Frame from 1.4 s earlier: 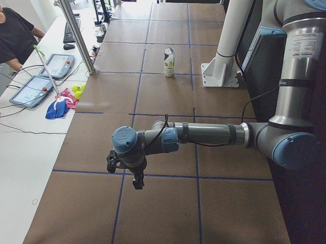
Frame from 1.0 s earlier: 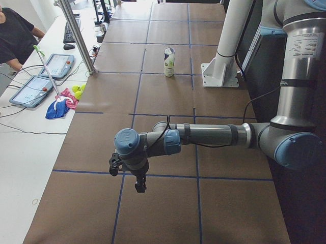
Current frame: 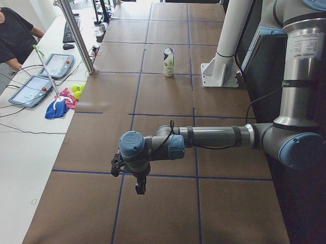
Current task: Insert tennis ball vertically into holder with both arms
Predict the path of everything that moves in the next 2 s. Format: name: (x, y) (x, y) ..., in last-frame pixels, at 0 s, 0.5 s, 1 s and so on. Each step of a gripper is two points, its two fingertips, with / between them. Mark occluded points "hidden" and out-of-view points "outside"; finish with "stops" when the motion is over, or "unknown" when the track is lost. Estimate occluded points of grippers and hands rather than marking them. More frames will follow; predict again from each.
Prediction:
robot's left gripper: (144, 189)/(147, 170) (151, 195)/(154, 176) (150, 187)/(152, 168) (151, 183)/(153, 164) (150, 182)/(153, 164)

